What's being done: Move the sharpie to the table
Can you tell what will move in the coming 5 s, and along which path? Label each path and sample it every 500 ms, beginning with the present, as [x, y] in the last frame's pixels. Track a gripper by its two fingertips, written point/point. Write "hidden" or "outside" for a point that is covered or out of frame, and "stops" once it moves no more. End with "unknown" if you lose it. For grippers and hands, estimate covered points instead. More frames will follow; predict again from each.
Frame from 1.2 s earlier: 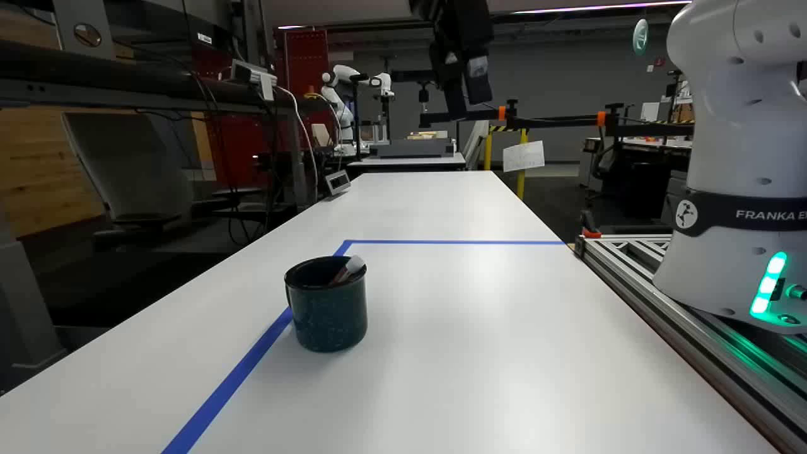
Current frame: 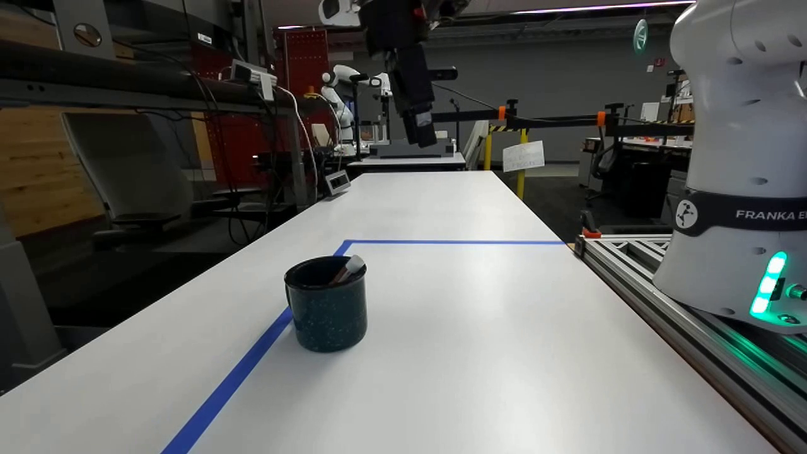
red sharpie marker: [334, 286] [334, 286] [334, 286] [334, 286] [334, 286] [334, 286] [334, 286] [334, 286] [332, 285] [323, 262] [333, 228]
gripper: [415, 144]/[427, 148] [389, 174]/[396, 180] [381, 177]/[386, 185] [358, 190]/[361, 200] [352, 207]/[355, 218] [350, 225]/[353, 237] [349, 243]/[350, 254] [351, 255]/[351, 265] [350, 263]/[350, 267] [335, 240]/[334, 243] [337, 181]/[336, 181]

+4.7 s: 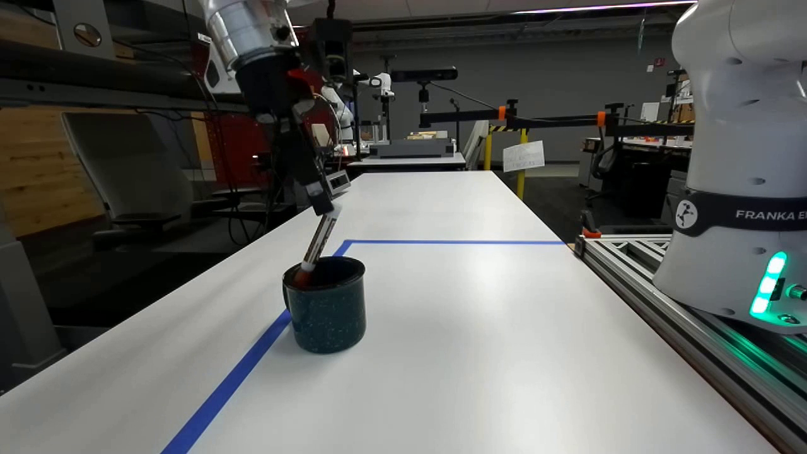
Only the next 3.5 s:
red sharpie marker: [318, 245] [346, 213] [375, 182] [385, 230] [388, 262] [386, 287] [386, 297] [386, 298]
gripper: [329, 212]/[328, 214] [346, 159]/[344, 160] [386, 155]/[384, 159] [402, 209]/[398, 216] [400, 248]/[396, 255] [402, 271]/[398, 277] [410, 263]/[400, 278] [411, 200]/[403, 220]

